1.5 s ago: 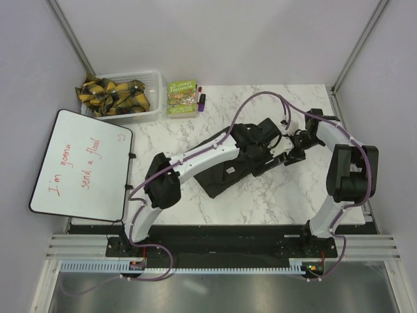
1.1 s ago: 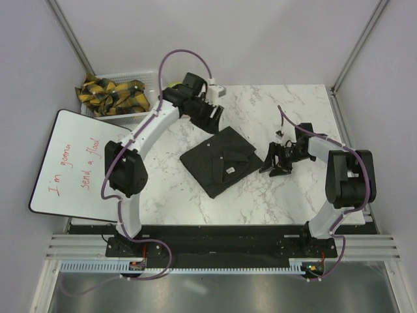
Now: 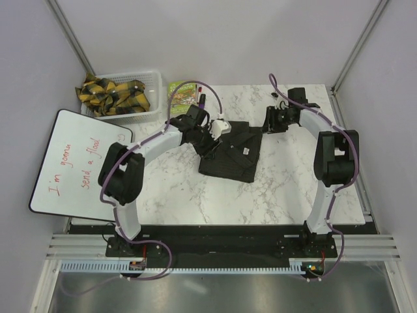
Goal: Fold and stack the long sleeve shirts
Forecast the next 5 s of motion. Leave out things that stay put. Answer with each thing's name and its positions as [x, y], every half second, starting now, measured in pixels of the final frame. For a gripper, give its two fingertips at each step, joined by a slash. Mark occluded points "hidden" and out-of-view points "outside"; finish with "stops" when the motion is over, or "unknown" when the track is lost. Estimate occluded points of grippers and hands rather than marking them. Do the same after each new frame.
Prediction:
dark pinstriped folded shirt: [231, 151] [234, 163] [237, 174] [238, 177] [237, 178] [232, 187] stops
robot's left gripper: [211, 151]/[214, 158] [232, 183]/[234, 187] [217, 151]/[224, 157] [205, 141]/[213, 146] [198, 152]/[206, 156] [195, 168]/[199, 170] [197, 164]/[199, 167] [202, 165]/[205, 171] [198, 163]/[201, 168] [196, 163]/[200, 168] [196, 169]/[201, 173]
robot's right gripper: [261, 132]/[267, 132] [262, 153]/[267, 154] [261, 148]/[268, 147] [247, 151]/[253, 148] [243, 146]/[243, 146] [218, 159]/[218, 159] [219, 144]/[220, 144] [223, 152]/[225, 151] [217, 160]/[219, 158] [215, 164]/[218, 162] [216, 163]/[216, 163]

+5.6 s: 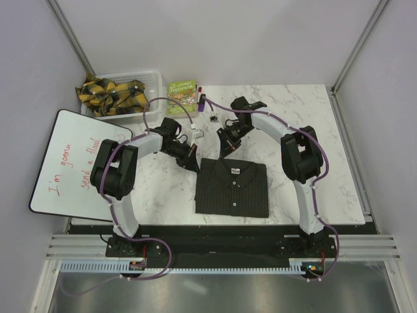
dark pinstriped folded shirt: [232, 188] [230, 186] [230, 185] [246, 173] [265, 157] [270, 153] [285, 132] [307, 110] [309, 109] stops
robot's left gripper: [199, 171]/[199, 171] [196, 165]/[199, 167] [187, 158]/[199, 164] [179, 159]/[193, 165] [175, 154]/[190, 160] [171, 149]/[187, 155] [170, 149]/[187, 155] [169, 149]/[185, 154] stops
robot's right gripper: [221, 158]/[221, 158] [221, 153]/[223, 152] [237, 166]/[247, 157] [245, 185]/[256, 173] [284, 138]/[298, 126] [252, 155]/[270, 147] [262, 147]/[280, 145] [295, 119]/[312, 115] [298, 102]/[318, 98] [292, 138]/[310, 136] [292, 134]/[310, 133]

